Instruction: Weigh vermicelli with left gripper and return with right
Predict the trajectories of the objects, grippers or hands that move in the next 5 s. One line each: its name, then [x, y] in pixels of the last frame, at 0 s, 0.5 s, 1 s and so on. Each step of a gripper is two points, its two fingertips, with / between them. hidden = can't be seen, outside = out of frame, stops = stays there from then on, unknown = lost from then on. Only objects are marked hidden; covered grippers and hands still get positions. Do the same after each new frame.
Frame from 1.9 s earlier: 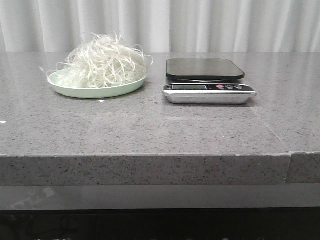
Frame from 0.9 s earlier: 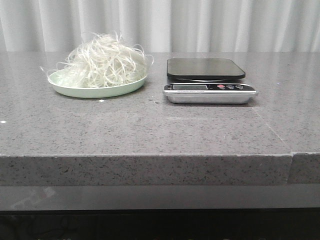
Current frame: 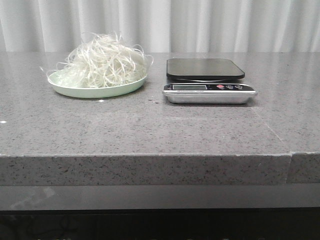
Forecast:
white vermicelli bundle: [103, 64] [103, 64] [103, 64] [103, 64] [103, 64] [104, 65] [100, 57] [89, 37] [162, 9] [191, 25] [201, 41]
left gripper: outside outside outside outside outside outside [105, 47]/[95, 44] [102, 8]/[93, 7] outside outside [217, 11]/[192, 7]

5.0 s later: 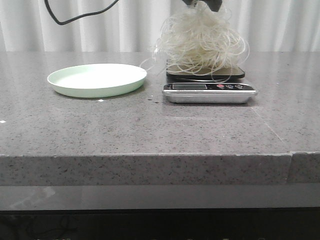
white vermicelli bundle: [201, 41] [198, 47] [198, 47] [198, 47] [198, 47] [198, 47] [197, 49] [197, 52] [192, 44] [125, 14] [102, 59]
right gripper: outside outside outside outside outside outside [196, 19]/[226, 15] [184, 38]/[204, 33] [184, 21]/[196, 18] outside [101, 33]/[113, 29]

